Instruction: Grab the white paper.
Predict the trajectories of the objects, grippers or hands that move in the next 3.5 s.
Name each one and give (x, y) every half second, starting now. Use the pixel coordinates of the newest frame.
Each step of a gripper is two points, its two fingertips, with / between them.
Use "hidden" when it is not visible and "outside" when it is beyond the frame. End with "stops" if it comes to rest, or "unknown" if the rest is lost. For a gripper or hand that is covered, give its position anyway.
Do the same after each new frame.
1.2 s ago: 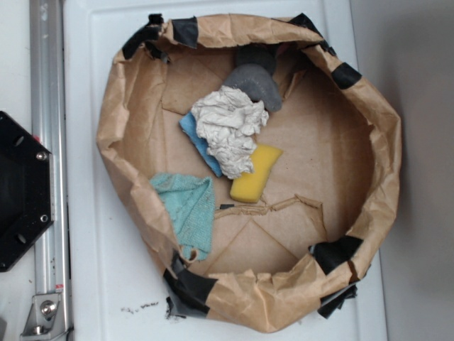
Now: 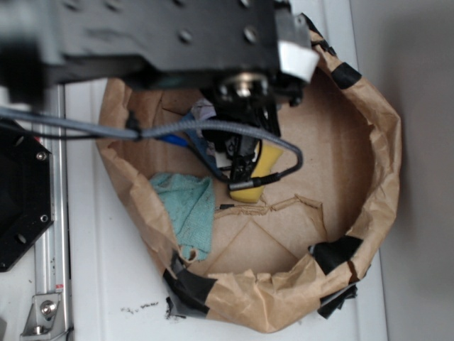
crumpled white paper: (228, 129) hidden hidden hidden hidden hidden hidden (245, 124)
blue sponge: (211, 139) hidden hidden hidden hidden hidden hidden (212, 109)
robot's right gripper: (226, 69)/(239, 148) (226, 101)/(226, 149) (225, 114)/(231, 141) (254, 170)/(264, 195) (250, 117)/(245, 166) (261, 114)/(213, 172) (243, 122)/(203, 161) (255, 113)/(225, 151)

